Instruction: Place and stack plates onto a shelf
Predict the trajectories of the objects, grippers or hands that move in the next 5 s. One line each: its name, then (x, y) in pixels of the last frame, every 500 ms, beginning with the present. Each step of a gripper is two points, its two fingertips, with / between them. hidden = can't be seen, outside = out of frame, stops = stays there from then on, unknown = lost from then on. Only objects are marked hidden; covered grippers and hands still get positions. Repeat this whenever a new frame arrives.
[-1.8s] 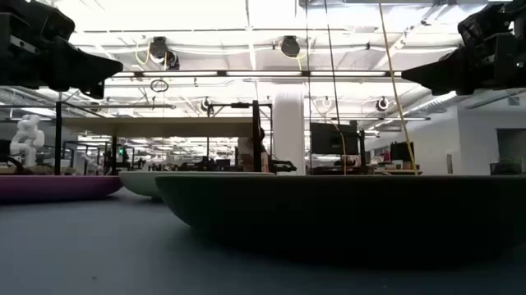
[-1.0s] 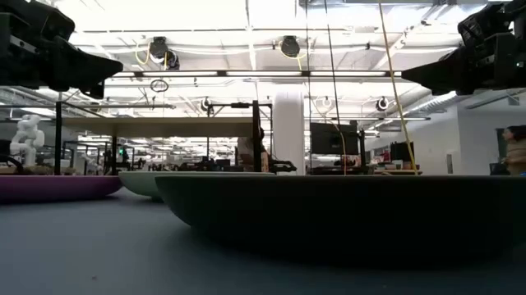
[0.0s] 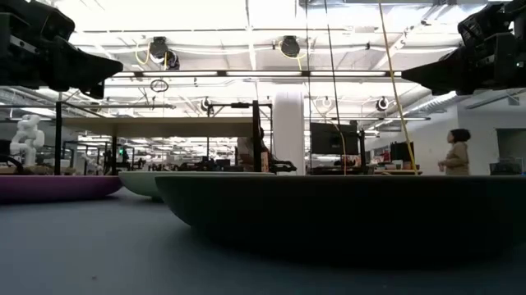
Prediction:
robot's left gripper: (119, 68)/(119, 68) (119, 68)/(119, 68) (119, 68)/(119, 68) (119, 68)/(119, 68) (119, 68)/(119, 68) (119, 68)/(119, 68) (119, 68)/(119, 68) (120, 54)/(120, 54) (120, 54)/(120, 54) (117, 17)/(117, 17) outside
robot's right gripper: (404, 88)/(404, 88) (404, 88)/(404, 88) (404, 88)/(404, 88) (403, 82)/(403, 82) (403, 69)/(403, 69) (396, 33)/(396, 33) outside outside (362, 27)/(362, 27) (370, 61)/(370, 61) (369, 60)/(369, 60)

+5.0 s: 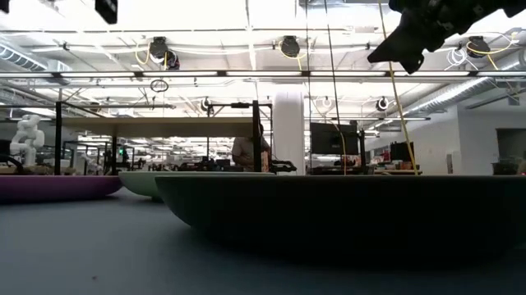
robot's left gripper: outside outside (170, 18)/(170, 18) (167, 21)/(167, 21) (170, 15)/(170, 15) (173, 12)/(173, 12) (175, 12)/(175, 12) (177, 5)/(177, 5) stops
robot's right gripper: (369, 60)/(369, 60) (390, 97)/(390, 97) (397, 105)/(397, 105) (390, 74)/(390, 74) (418, 83)/(418, 83) (425, 84)/(414, 93) (459, 29)/(422, 56) outside/(518, 64) outside outside/(504, 166) outside

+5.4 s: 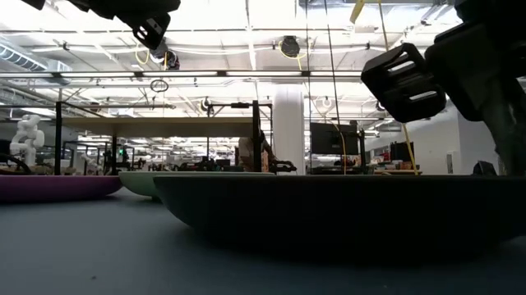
dark green plate: (353, 214) (350, 213) (348, 208) (340, 177) (342, 91) (318, 63) (297, 37) (276, 16) (255, 7) (236, 19) (221, 47)
robot's left gripper: (173, 3)/(173, 3) (173, 3)/(173, 3) (173, 3)/(173, 3) (173, 3)/(173, 3) (173, 5)/(173, 5) (175, 19)/(175, 19) outside outside (136, 13)/(136, 13) (131, 30)/(131, 30) (131, 29)/(131, 29)
robot's right gripper: outside outside/(516, 174) outside/(524, 215) outside (516, 54)/(516, 54) (415, 35)/(415, 35) (336, 14)/(336, 14) outside outside outside (206, 34)/(206, 34)

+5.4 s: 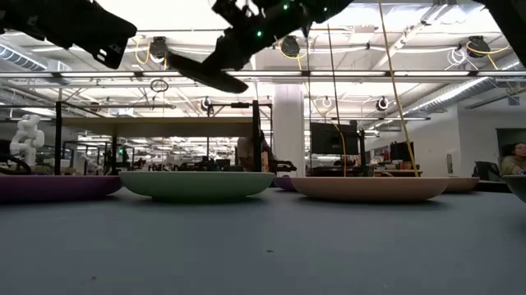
dark green plate: (207, 72) (203, 75) (206, 83) (206, 89) (209, 100) (212, 107) (213, 111) stops
robot's left gripper: (131, 29)/(131, 29) (131, 30)/(131, 30) (131, 30)/(131, 30) (131, 29)/(131, 29) (131, 27)/(131, 27) (131, 27)/(131, 27) (131, 27)/(131, 27) (146, 38)/(146, 38) (152, 44)/(152, 44) stops
robot's right gripper: (199, 69)/(199, 69) (197, 70)/(197, 70) (201, 79)/(201, 79) (200, 90)/(200, 90) (205, 96)/(205, 96) (207, 100)/(207, 99) (209, 103)/(210, 102) (231, 39)/(234, 39) (220, 88)/(221, 88) (224, 100)/(226, 99) (226, 103)/(227, 102)

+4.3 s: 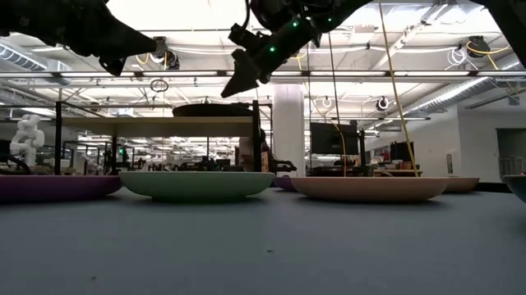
dark green plate: (213, 111) (213, 111) (216, 112) (234, 116) (232, 116) (226, 113) stops
robot's left gripper: (154, 45)/(154, 45) (154, 45)/(154, 45) (154, 45)/(154, 45) (153, 45)/(153, 45) (154, 45)/(153, 45) (154, 45)/(154, 45) (154, 45)/(153, 45) (152, 50)/(152, 50) (151, 54)/(151, 54) stops
robot's right gripper: (222, 96)/(223, 96) (225, 102)/(227, 101) (228, 108)/(228, 107) (228, 107)/(228, 107) (227, 107)/(227, 107) (225, 105)/(225, 105) (222, 102)/(222, 101) (251, 18)/(252, 22) (284, 50)/(287, 51) (281, 105)/(281, 105) (271, 110)/(271, 110)

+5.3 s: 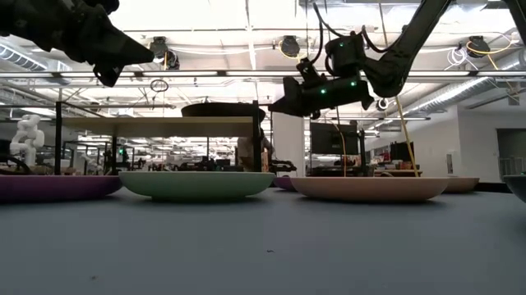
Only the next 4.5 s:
robot's left gripper: (151, 56)/(151, 56) (151, 56)/(151, 56) (152, 56)/(152, 56) (152, 55)/(152, 55) (153, 50)/(153, 50) (153, 50)/(153, 50) (155, 45)/(155, 45) stops

